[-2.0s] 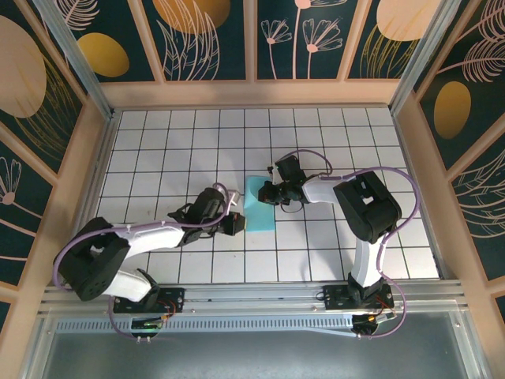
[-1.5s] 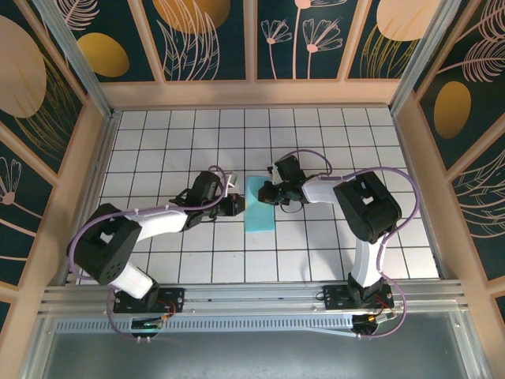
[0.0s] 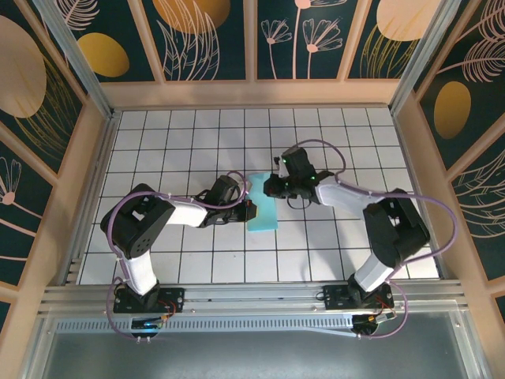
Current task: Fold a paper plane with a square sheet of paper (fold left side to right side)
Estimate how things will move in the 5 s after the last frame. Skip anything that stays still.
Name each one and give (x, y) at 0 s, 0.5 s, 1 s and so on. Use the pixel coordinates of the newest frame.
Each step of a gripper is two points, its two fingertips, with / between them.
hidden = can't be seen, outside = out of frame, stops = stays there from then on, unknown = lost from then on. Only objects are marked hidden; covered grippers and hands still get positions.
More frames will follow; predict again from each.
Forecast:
robot's left gripper: (256, 212)/(256, 212) (256, 212)/(256, 212) (259, 207)/(259, 207) (256, 204)/(256, 204) (253, 202)/(253, 202) (244, 194)/(244, 194) (236, 187)/(236, 187) (236, 186)/(236, 186) (254, 192)/(254, 192) (253, 191)/(253, 191) (248, 187)/(248, 187)
robot's right gripper: (265, 190)/(265, 190) (267, 217)/(267, 217) stops

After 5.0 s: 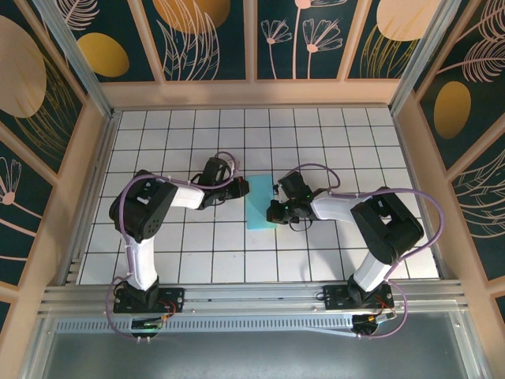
robot's left gripper: (248, 188)/(248, 188) (241, 181)/(241, 181) (248, 186)/(248, 186) (254, 187)/(254, 187) (251, 187)/(251, 187) (244, 177)/(244, 177) (237, 175)/(237, 175) (245, 193)/(245, 193) (249, 198)/(249, 198) stops
robot's right gripper: (269, 219)/(269, 219) (269, 219)/(269, 219) (269, 219)/(269, 219) (269, 219)/(269, 219) (270, 219)/(270, 219) (270, 219)/(270, 219) (270, 219)/(270, 219) (269, 219)/(269, 219) (269, 218)/(269, 218) (271, 205)/(280, 207) (280, 219)/(288, 222)

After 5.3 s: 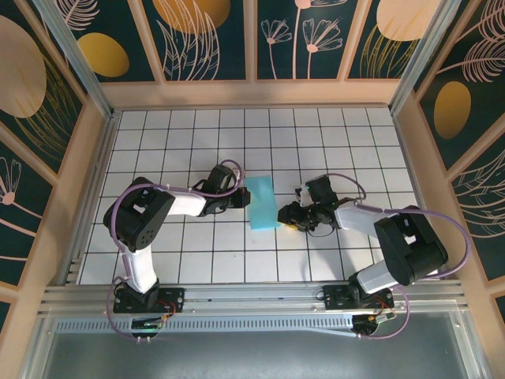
robot's left gripper: (249, 198)/(249, 198) (249, 198)/(249, 198) (249, 198)/(249, 198) (249, 198)/(249, 198) (245, 197)/(247, 197) (249, 203)/(259, 207) (272, 217)/(285, 226) (268, 214)/(282, 225) (273, 218)/(276, 221) (273, 221)/(273, 221) (269, 218)/(269, 218)
robot's right gripper: (278, 220)/(285, 224) (273, 222)/(280, 225) (270, 210)/(276, 213) (268, 198)/(273, 200) (271, 201)/(271, 201) (273, 201)/(273, 201) (274, 203)/(274, 203) (274, 204)/(274, 204) (274, 203)/(274, 203) (273, 197)/(279, 201) (291, 188)/(299, 192)

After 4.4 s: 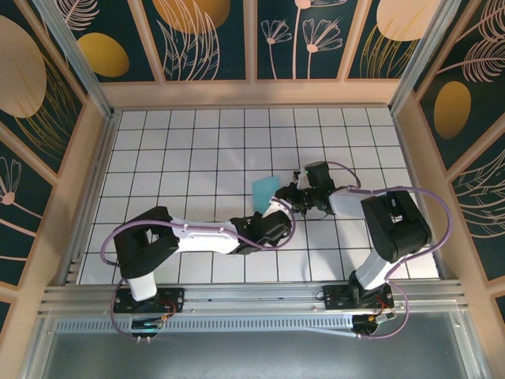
robot's left gripper: (274, 220)/(274, 220) (269, 217)/(269, 217) (272, 216)/(272, 216) (271, 218)/(271, 218) (268, 219)/(268, 219) (263, 217)/(263, 217) stops
robot's right gripper: (273, 200)/(277, 203) (288, 181)/(299, 186) (281, 220)/(281, 221) (279, 227)/(279, 227) stops

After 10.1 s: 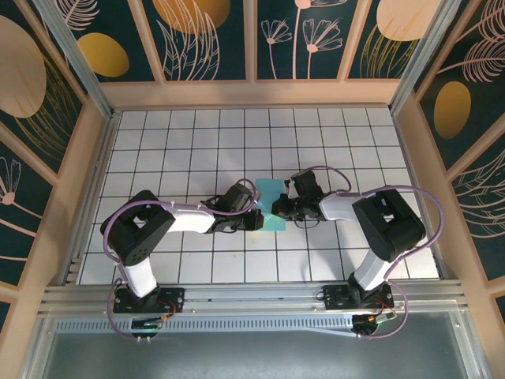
robot's right gripper: (272, 212)/(272, 212) (268, 212)/(268, 212) (267, 216)/(267, 216) (268, 215)/(268, 215) (272, 211)/(273, 211) (284, 199)/(284, 199) (286, 192)/(287, 192) (270, 208)/(270, 208) stops

